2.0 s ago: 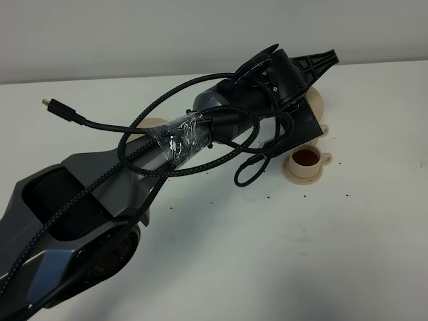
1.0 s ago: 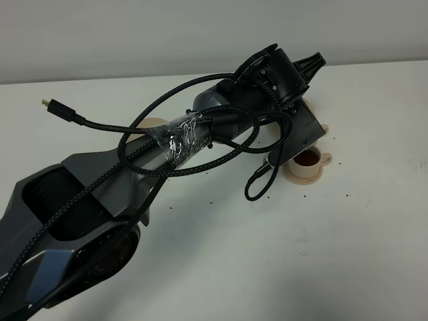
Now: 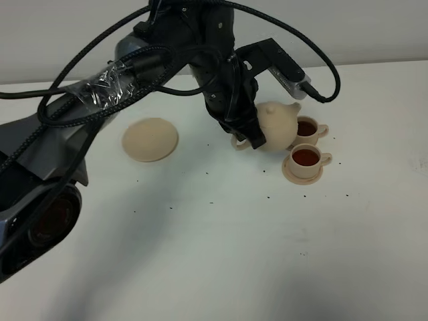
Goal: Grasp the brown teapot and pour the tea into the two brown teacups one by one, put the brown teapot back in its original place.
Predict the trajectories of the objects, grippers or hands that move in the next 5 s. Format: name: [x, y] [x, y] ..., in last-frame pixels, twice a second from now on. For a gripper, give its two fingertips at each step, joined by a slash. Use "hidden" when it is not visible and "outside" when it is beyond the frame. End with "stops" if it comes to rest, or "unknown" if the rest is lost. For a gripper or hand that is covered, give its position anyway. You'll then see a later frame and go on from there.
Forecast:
brown teapot: [272, 126] [248, 149] [255, 140] [218, 125] [180, 119] [158, 121] [137, 124] [140, 128] [143, 132] stops
black robot gripper: [243, 140]/[236, 135] [222, 160]/[216, 155] [228, 152]/[222, 147] [196, 139]/[188, 134] [163, 135]/[153, 131] [142, 138]/[133, 134] [123, 141]/[114, 137] [126, 145]/[117, 141] [129, 149]/[121, 146] [131, 151]/[122, 147] [107, 143]/[93, 139]

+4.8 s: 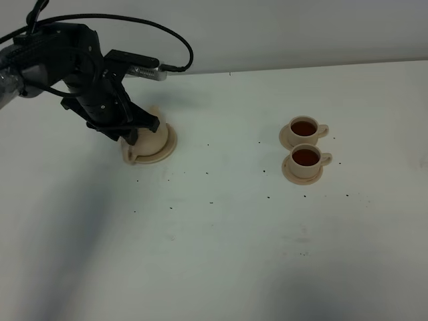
black robot gripper: [132, 144]/[116, 140] [70, 140]/[59, 136] [23, 137]/[15, 132] outside outside outside outside outside outside outside outside

